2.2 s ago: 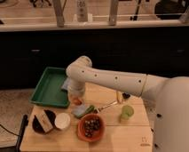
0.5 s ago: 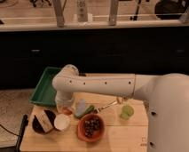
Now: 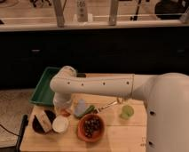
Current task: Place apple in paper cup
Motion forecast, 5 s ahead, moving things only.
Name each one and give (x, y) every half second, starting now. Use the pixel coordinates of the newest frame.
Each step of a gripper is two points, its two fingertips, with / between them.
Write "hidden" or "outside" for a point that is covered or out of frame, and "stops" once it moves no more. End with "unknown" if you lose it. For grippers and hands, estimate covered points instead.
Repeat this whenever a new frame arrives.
red apple: (65, 112) (62, 114) (61, 115) (60, 116) (59, 119) (57, 123) (57, 127) (59, 129) stops
white paper cup: (61, 125) (59, 127) (59, 128) stops
robot's right gripper: (63, 116)/(60, 116) (60, 118)/(59, 118) (59, 118)/(57, 118) (57, 119)/(55, 119) (56, 123)/(54, 123) (60, 128)/(47, 128) (66, 129)/(41, 130) (67, 129)/(41, 130) (67, 127)/(42, 128) (68, 125)/(43, 125) (67, 125)/(42, 125)

